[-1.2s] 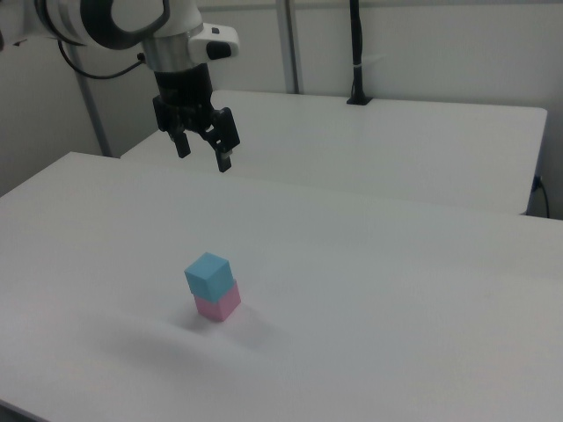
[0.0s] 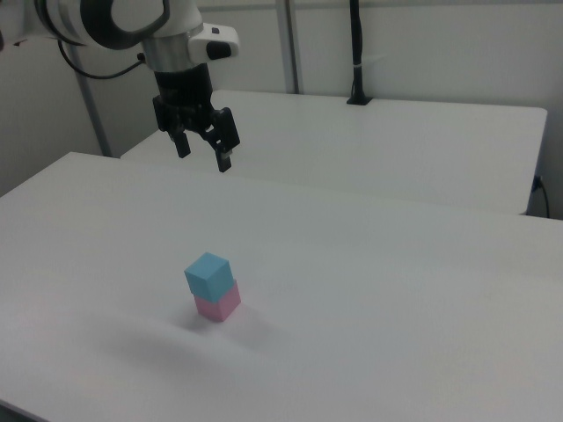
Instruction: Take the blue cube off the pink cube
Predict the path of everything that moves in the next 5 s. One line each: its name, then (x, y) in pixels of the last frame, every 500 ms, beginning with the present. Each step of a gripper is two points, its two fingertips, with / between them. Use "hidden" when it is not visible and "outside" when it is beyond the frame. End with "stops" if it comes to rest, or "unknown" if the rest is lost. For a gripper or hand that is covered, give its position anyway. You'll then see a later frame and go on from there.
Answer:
blue cube: (209, 277) (209, 277) (209, 277) (209, 277) (209, 277) (209, 278) (218, 266) (242, 258) (279, 269) (308, 279) (309, 283)
gripper: (227, 170)/(190, 157) (227, 170)/(190, 157) (228, 169)/(189, 158) (237, 221)/(198, 211) (232, 265)/(197, 253) (221, 274)/(189, 261) (216, 277)/(197, 269) (268, 247)/(245, 241) (318, 265)/(295, 260) (325, 280)/(293, 274) (331, 266)/(290, 259)

